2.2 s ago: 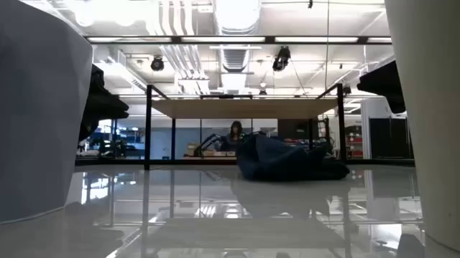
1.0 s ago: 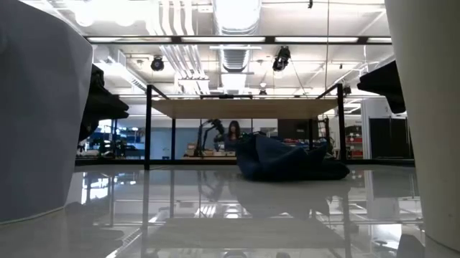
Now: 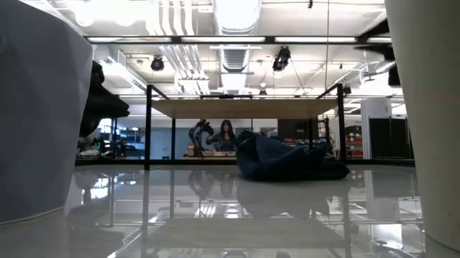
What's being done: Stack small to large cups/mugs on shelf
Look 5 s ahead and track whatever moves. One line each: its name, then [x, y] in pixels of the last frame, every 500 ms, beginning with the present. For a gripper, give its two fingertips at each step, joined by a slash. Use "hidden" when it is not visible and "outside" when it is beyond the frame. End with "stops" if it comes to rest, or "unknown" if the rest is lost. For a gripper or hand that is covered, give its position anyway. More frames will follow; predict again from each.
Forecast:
robot's right gripper: [354, 35]/[354, 42] outside outside outside outside outside outside outside outside outside outside

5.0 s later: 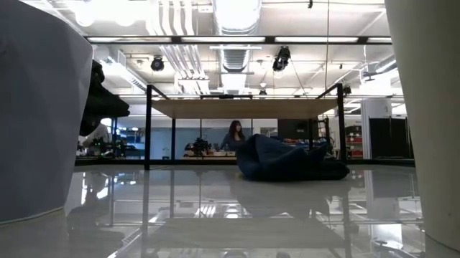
blue faceted translucent tumbler: hidden hidden [296, 49] [286, 61] [312, 55] [306, 60] [302, 63] [306, 62] [309, 63] [307, 67] [304, 67]
robot's right gripper: outside [386, 34]/[386, 34] [293, 32]/[293, 32] [295, 53]/[295, 53] [325, 51]/[325, 51] [307, 53]/[308, 53] [313, 55]/[313, 55] [317, 58]/[317, 58] [318, 54]/[318, 54] [313, 49]/[319, 52] [312, 47]/[319, 50]

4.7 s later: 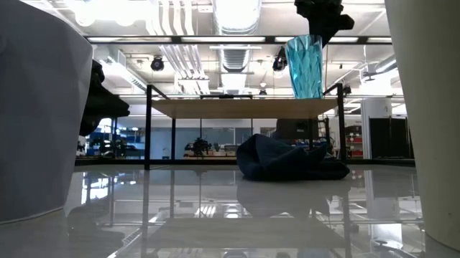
robot's left gripper: [130, 124]/[130, 120] [130, 124]/[130, 120] [130, 124]/[130, 120] [130, 124]/[130, 120] [130, 124]/[130, 120] [130, 124]/[130, 120] [131, 121]/[132, 115] [135, 117]/[137, 112] [142, 71]/[141, 65] [140, 54]/[138, 47] [135, 38]/[133, 30]
robot's right gripper: [312, 47]/[318, 50] [312, 46]/[319, 50] [312, 46]/[319, 51] [308, 31]/[315, 36] outside outside outside outside outside outside outside

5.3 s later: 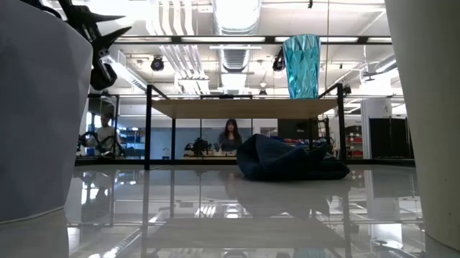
beige plastic cup: [434, 108] [434, 108] [434, 108] [434, 108] [436, 106] [411, 89] [380, 69] [265, 27] [247, 14] [255, 16] [254, 15]
robot's left gripper: [137, 39]/[134, 32] [140, 49]/[138, 41] [142, 55]/[140, 48] [144, 75]/[143, 67] [144, 80]/[143, 72] [144, 81]/[143, 74] [145, 84]/[144, 77] [145, 84]/[144, 77] [146, 88]/[145, 81] [146, 95]/[146, 87] [145, 80]/[144, 72]
robot's right gripper: outside outside outside outside outside outside [400, 11]/[400, 11] outside outside [276, 1]/[276, 1] [276, 4]/[276, 4]

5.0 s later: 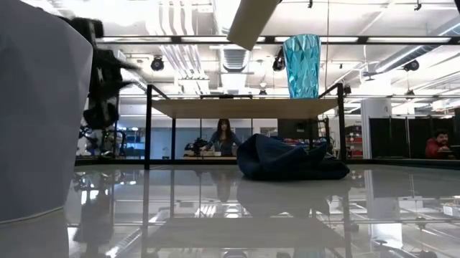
beige plastic cup: [254, 15] [263, 11] [265, 18] [257, 42] [258, 55] [257, 62] [261, 64] [263, 64] [263, 63] [260, 60] [258, 58]
robot's left gripper: [145, 80]/[144, 72] [143, 28]/[140, 20] [157, 22]/[155, 15] [169, 50]/[168, 43] [172, 59]/[171, 51] [171, 57]/[171, 49] [171, 56]/[170, 49] [174, 52]/[173, 44] [196, 29]/[196, 28] [211, 61]/[211, 61] [214, 68]/[214, 68]
robot's right gripper: [276, 4]/[276, 4] outside [272, 6]/[272, 6] [270, 36]/[270, 36] [267, 43]/[267, 43] [264, 55]/[264, 55] [272, 54]/[272, 54] [271, 54]/[271, 54] [273, 54]/[273, 54] [271, 52]/[271, 52] [266, 49]/[266, 49]

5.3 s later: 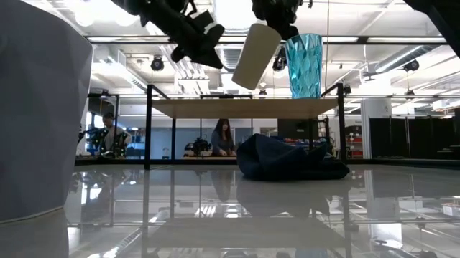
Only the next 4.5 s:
beige plastic cup: [257, 56] [255, 55] [256, 58] [259, 61] [259, 62] [259, 73] stops
robot's left gripper: [221, 67]/[221, 67] [234, 75]/[234, 75] [236, 82]/[236, 82] [238, 77]/[238, 77] [243, 86]/[243, 86] [245, 86]/[245, 86] [242, 88]/[242, 88] [240, 90]/[240, 90] [246, 80]/[246, 80] [248, 86]/[248, 86]
robot's right gripper: [267, 49]/[267, 49] [266, 48]/[266, 48] [268, 51]/[268, 51] [269, 53]/[269, 53] [268, 54]/[268, 54] [265, 61]/[266, 62] [264, 57]/[264, 58] [265, 56]/[266, 57] stops

